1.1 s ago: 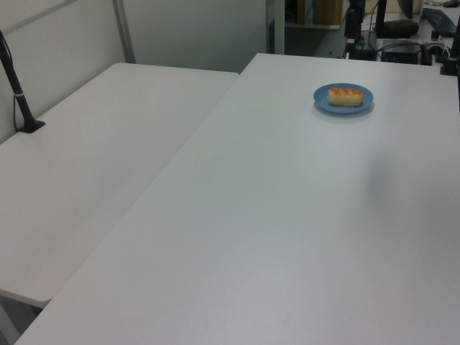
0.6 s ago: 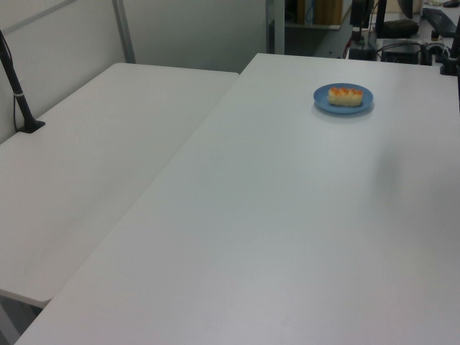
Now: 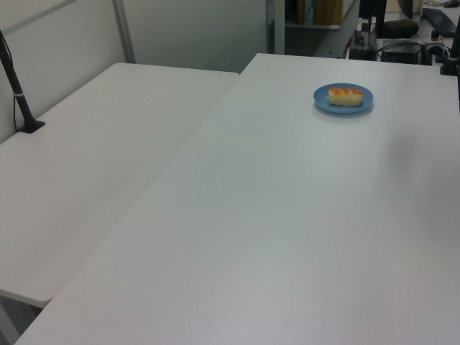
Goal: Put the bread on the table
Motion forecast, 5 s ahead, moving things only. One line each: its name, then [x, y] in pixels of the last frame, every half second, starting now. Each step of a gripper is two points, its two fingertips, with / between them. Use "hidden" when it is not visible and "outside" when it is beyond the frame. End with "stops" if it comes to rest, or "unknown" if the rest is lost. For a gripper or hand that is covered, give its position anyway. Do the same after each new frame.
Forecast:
golden bread loaf: [345, 97] [345, 97] [345, 97] [345, 97] [347, 94] [365, 76] [389, 80] [402, 91] stops
gripper: [376, 18]/[366, 32] [380, 27]/[371, 43] [371, 63]/[362, 79] [357, 86]/[347, 100] [350, 94]/[345, 100] [372, 71]/[367, 77] [395, 73]/[391, 80] [406, 88]/[404, 95] [414, 79]/[408, 94] [413, 67]/[401, 77] [398, 25]/[380, 28]

